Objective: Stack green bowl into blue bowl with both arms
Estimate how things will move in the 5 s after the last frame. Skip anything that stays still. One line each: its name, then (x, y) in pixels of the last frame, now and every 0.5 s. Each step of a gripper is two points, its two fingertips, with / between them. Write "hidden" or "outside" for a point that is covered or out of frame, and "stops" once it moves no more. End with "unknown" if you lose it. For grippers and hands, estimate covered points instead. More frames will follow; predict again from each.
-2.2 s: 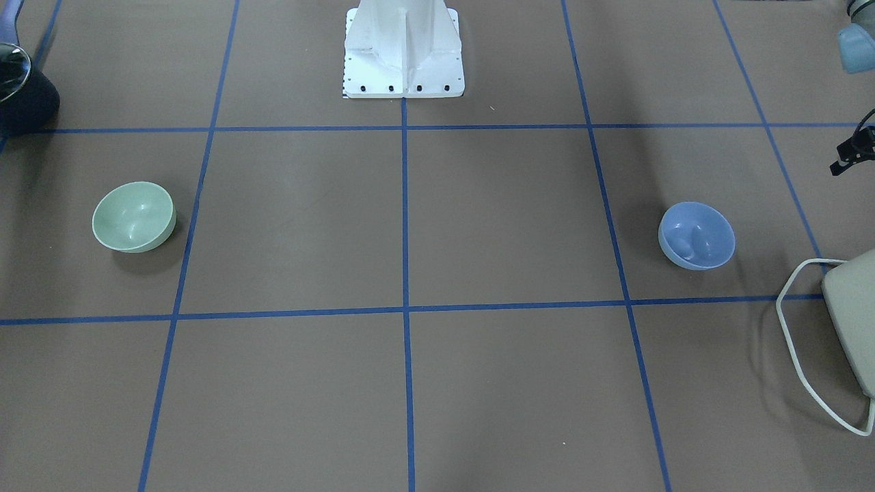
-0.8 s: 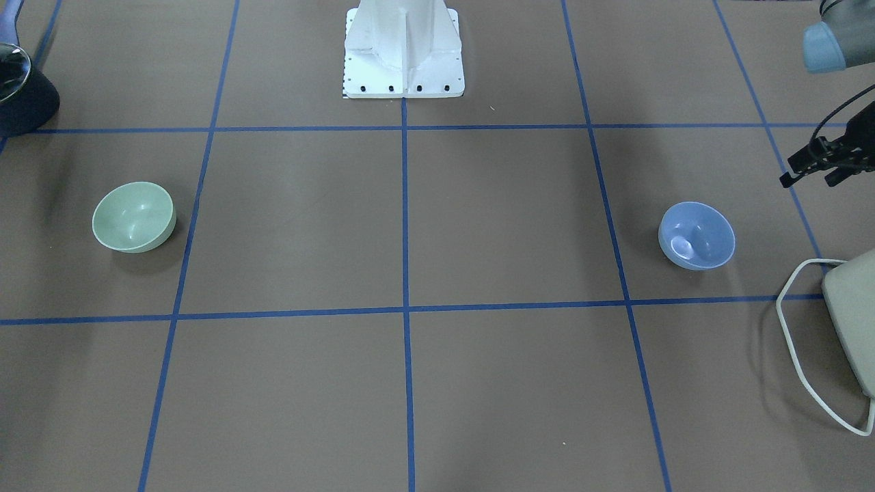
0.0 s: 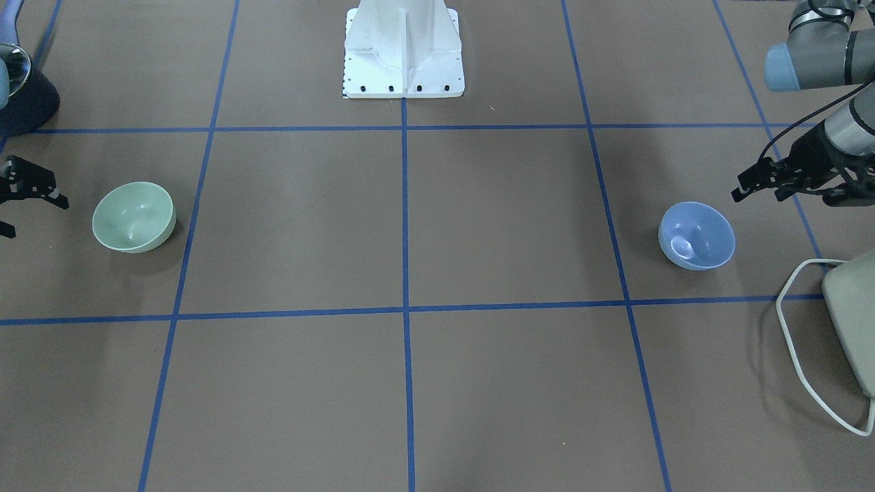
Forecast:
blue bowl: (697, 235) (697, 235) (697, 235) (695, 235) (693, 235) (687, 235) (668, 235) (639, 233) (588, 223) (570, 216) (549, 211)
robot's left gripper: (775, 199)/(734, 199) (763, 215)/(724, 216) (755, 229)/(718, 229) (734, 234)/(708, 234) (721, 235)/(705, 235) (714, 235)/(710, 235) (702, 231)/(701, 231) (662, 229)/(661, 229) (612, 217)/(610, 217) (596, 210)/(594, 210) (580, 206)/(578, 207)
robot's right gripper: (67, 206)/(18, 233) (104, 200)/(59, 226) (108, 201)/(63, 226) (110, 201)/(65, 226) (110, 202)/(65, 227) (110, 202)/(65, 227) (109, 203)/(64, 228) (96, 217)/(49, 241) (97, 224)/(52, 248) (106, 216)/(63, 241) (111, 217)/(68, 243)

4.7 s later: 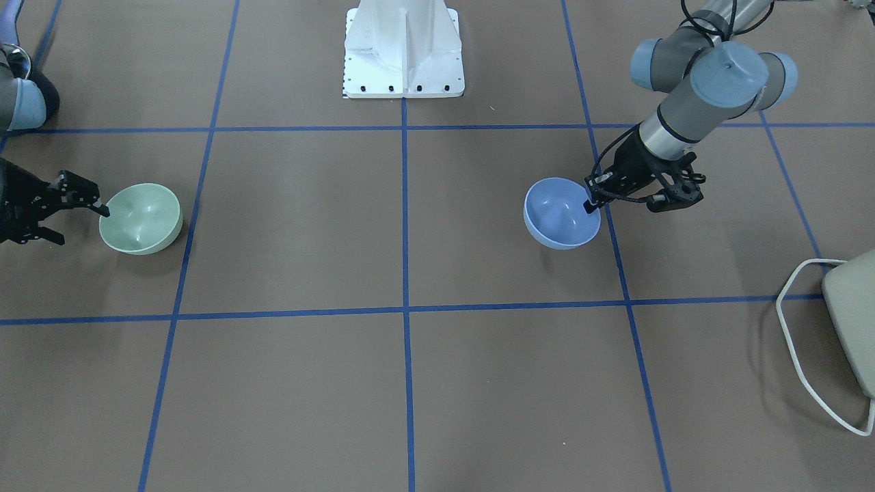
blue bowl: (562, 213) (537, 209) (511, 205) (482, 204) (440, 211) (411, 219) (408, 225) stops
robot's left gripper: (589, 210)/(587, 210) (571, 205)/(569, 205) (546, 204)/(544, 204) (508, 196)/(506, 196) (469, 199)/(468, 199) (443, 211)/(441, 212) (441, 216)/(438, 217) (450, 214)/(426, 219) (467, 209)/(428, 214) (477, 209)/(437, 214) (478, 210)/(439, 215)
robot's right gripper: (107, 215)/(65, 240) (113, 219)/(70, 244) (116, 221)/(75, 246) (118, 222)/(77, 247) (118, 222)/(78, 247) (118, 222)/(78, 247) (119, 222)/(78, 247) (119, 222)/(80, 246) (123, 226)/(94, 244) (120, 231)/(105, 240) (115, 235)/(113, 237)

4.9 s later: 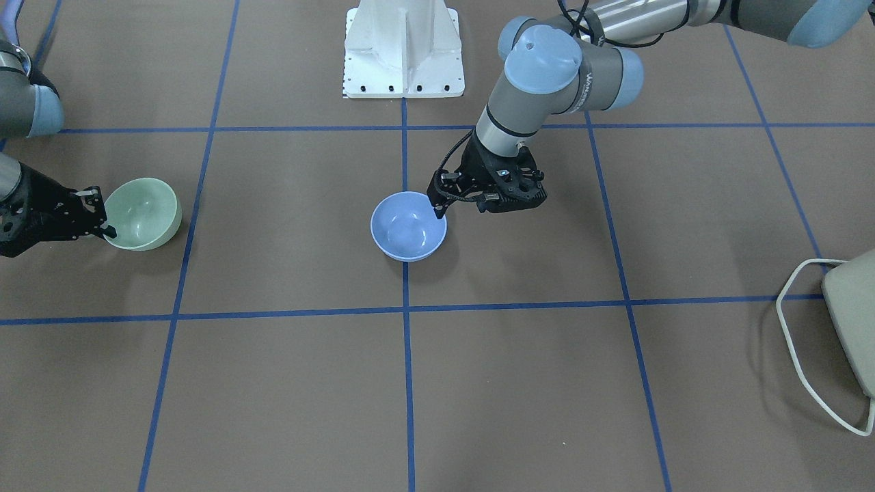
green bowl: (141, 215) (159, 221) (177, 227) (253, 224) (316, 215) (371, 204) (410, 198) (413, 203) (412, 208) (412, 212) (413, 217)
robot's left gripper: (478, 210)/(438, 214) (492, 209)/(453, 213) (532, 207)/(492, 208) (588, 205)/(549, 204) (646, 204)/(606, 201) (681, 202)/(642, 197) stops
robot's right gripper: (115, 235)/(112, 237) (121, 238)/(118, 239) (143, 249)/(141, 251) (220, 243)/(217, 244) (305, 229)/(302, 230) (356, 208)/(353, 208) (375, 212)/(372, 212) (379, 216)/(376, 216) (378, 220)/(376, 221) (378, 224)/(376, 225) (378, 231)/(376, 231)

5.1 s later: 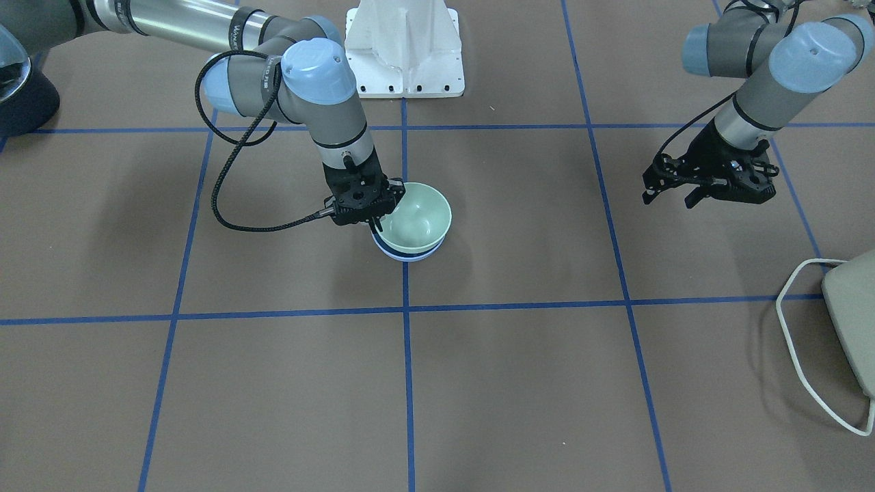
robot's right gripper: (379, 231)/(377, 231) (379, 231)/(377, 232) (377, 233)/(375, 234) (378, 233)/(375, 234) (376, 235)/(372, 236) (393, 229)/(351, 240) (396, 225)/(348, 239) (406, 223)/(356, 239) (397, 228)/(347, 244) (349, 244)/(298, 257) (281, 252)/(230, 261)

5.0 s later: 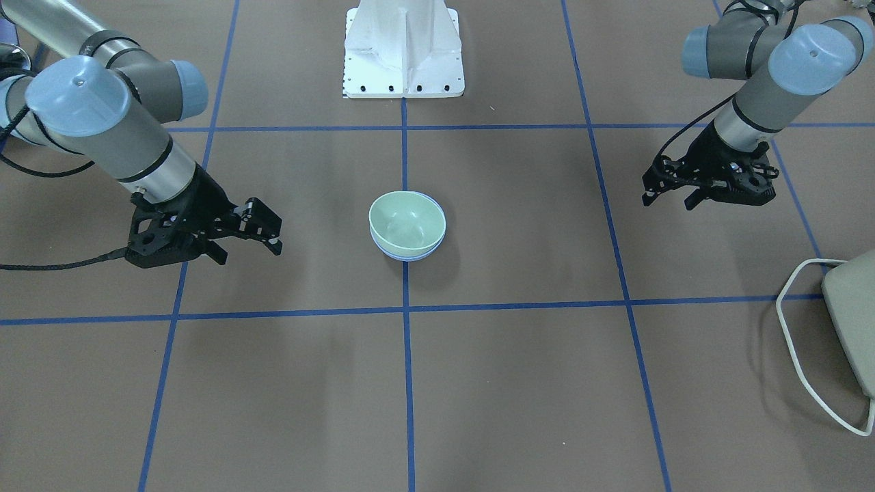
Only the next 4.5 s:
robot's left gripper: (685, 207)/(645, 203) (697, 208)/(655, 202) (744, 207)/(699, 200) (811, 208)/(762, 201) (867, 202)/(819, 198) outside/(845, 191) outside/(845, 184) outside/(845, 177) stops
robot's right gripper: (279, 252)/(228, 262) (194, 264)/(141, 273) (118, 288)/(62, 297) (28, 303)/outside outside outside outside outside stops

